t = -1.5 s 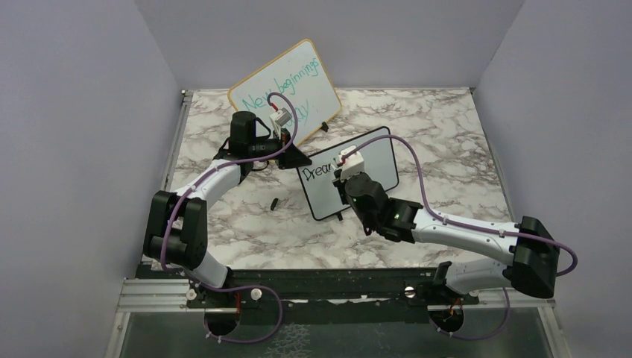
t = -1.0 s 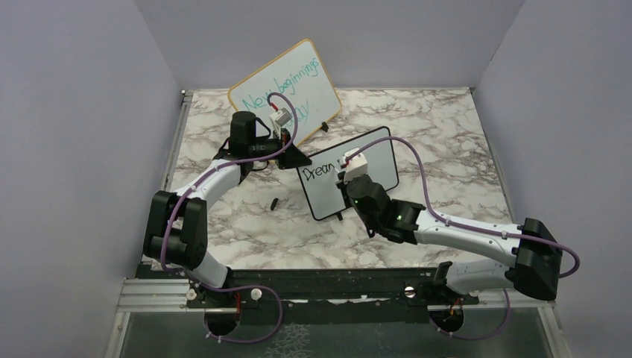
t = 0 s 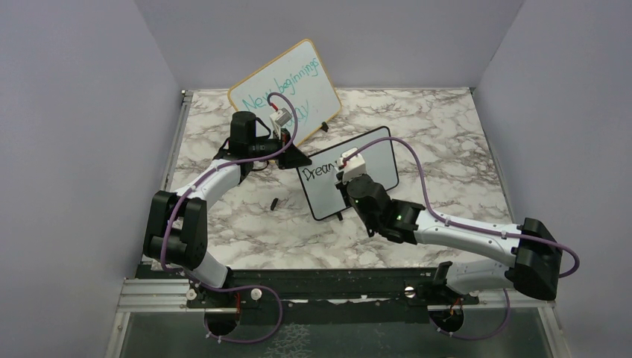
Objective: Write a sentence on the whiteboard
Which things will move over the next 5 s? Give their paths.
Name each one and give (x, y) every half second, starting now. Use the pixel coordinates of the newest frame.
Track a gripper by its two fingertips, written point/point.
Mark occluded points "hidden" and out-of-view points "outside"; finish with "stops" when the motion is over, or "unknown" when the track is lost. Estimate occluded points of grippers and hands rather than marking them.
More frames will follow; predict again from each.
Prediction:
whiteboard marker: (342, 175) (341, 173) (343, 171) (344, 172) (345, 173) (351, 175) (357, 172) (355, 171) (353, 170) stops
robot's right gripper: (342, 178)/(345, 176) (341, 175)/(344, 174) (343, 173)/(346, 171) (345, 175)/(348, 174) (346, 177)/(349, 176) (350, 176)/(353, 175) (355, 172)/(358, 170) (351, 171)/(354, 170) stops

